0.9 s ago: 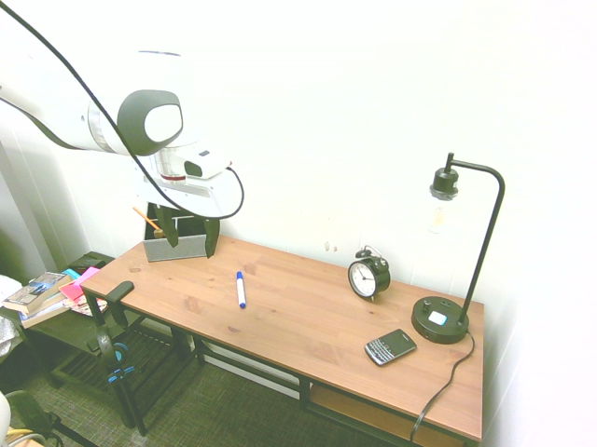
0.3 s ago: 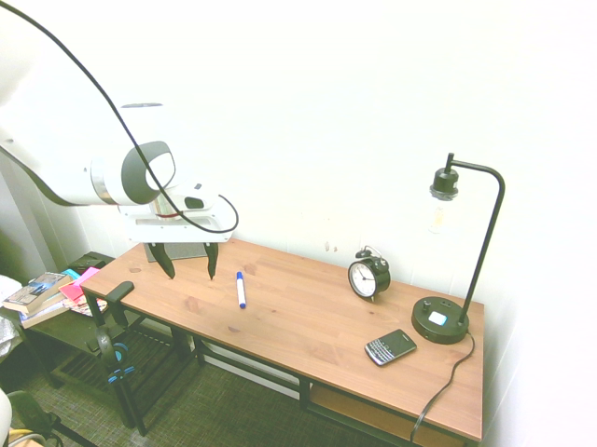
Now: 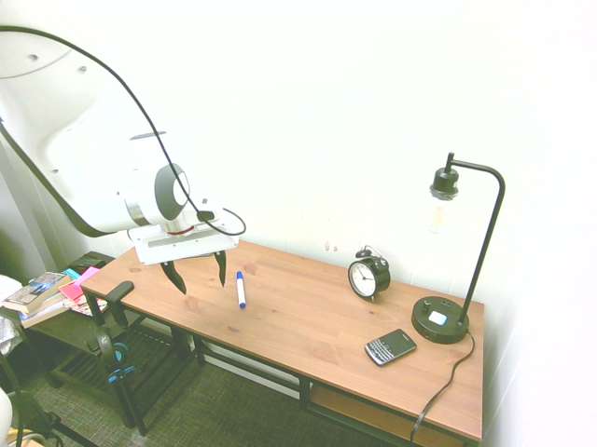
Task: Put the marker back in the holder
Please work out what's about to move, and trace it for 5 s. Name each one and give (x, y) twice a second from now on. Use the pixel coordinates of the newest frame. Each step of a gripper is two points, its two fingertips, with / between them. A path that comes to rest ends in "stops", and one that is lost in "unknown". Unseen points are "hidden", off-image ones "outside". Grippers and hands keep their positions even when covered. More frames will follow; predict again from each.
white marker with blue cap: (241, 290) (241, 290) (241, 290) (241, 290) (234, 286) (217, 277) (200, 269) (167, 225) (166, 218) (177, 225) (180, 227)
gripper: (223, 280)/(189, 287) (244, 279)/(212, 285) (250, 289)/(219, 293) (252, 287)/(222, 290) (243, 288)/(225, 290) (238, 288)/(232, 289) (212, 276)/(209, 275) (169, 222)/(167, 220) (169, 218)/(167, 217) (179, 224)/(177, 223) (182, 227)/(181, 225)

